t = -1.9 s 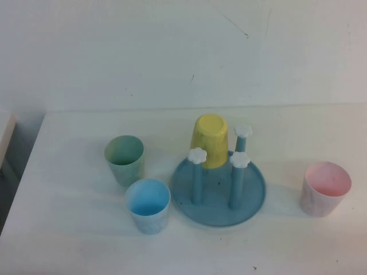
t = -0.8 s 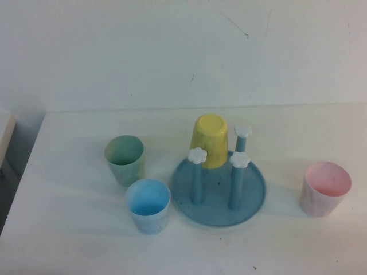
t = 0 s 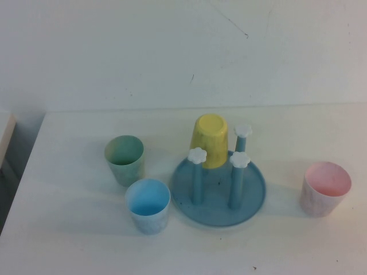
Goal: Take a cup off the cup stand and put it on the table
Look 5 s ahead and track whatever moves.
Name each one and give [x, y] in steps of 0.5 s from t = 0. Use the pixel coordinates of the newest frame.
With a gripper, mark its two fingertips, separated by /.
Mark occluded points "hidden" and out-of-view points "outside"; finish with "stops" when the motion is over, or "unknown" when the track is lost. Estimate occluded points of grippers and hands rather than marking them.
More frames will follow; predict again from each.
yellow cup: [210, 141] [210, 141] [210, 141] [210, 141] [210, 141] [210, 141] [210, 141] [209, 141] [211, 134] [243, 98] [327, 78]
robot's left gripper: outside outside outside [85, 168]/[85, 168] [185, 126]/[185, 126] [198, 114]/[228, 132] [203, 116]/[234, 131] [201, 120]/[231, 134] [204, 116]/[229, 128] [221, 72]/[250, 81] [327, 50]/[362, 40]

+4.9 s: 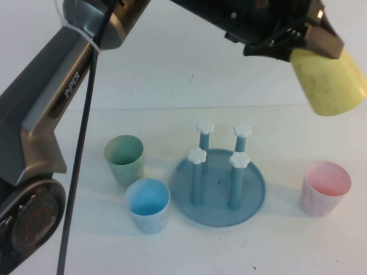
robot's left gripper: [303, 59]/[337, 54] outside outside outside outside outside outside outside outside outside [299, 88]/[300, 89]

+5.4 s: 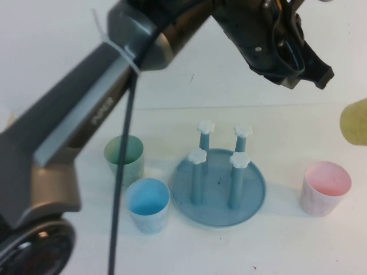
yellow cup: [363, 121] [366, 146] [317, 103] [295, 142] [293, 156] stops
robot's left gripper: [296, 83]/[296, 83] [236, 105]/[236, 105] [171, 207]/[171, 207] [138, 264]/[138, 265] [154, 252]/[154, 252] [174, 192]/[174, 192] [134, 167]/[134, 167] [112, 218]/[112, 218] [112, 224]/[112, 224] [111, 226]/[112, 226] [21, 194]/[21, 194]
robot's right gripper: outside outside [311, 114]/[312, 113] [285, 150]/[286, 149] [278, 166]/[283, 161] [292, 124]/[306, 108] outside outside outside outside outside

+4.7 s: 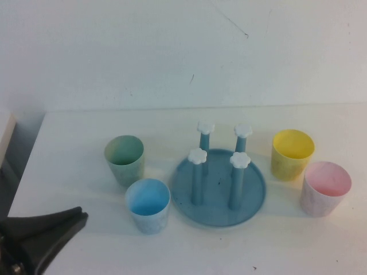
robot's left gripper: [91, 217]/[91, 217] outside outside outside outside outside stops

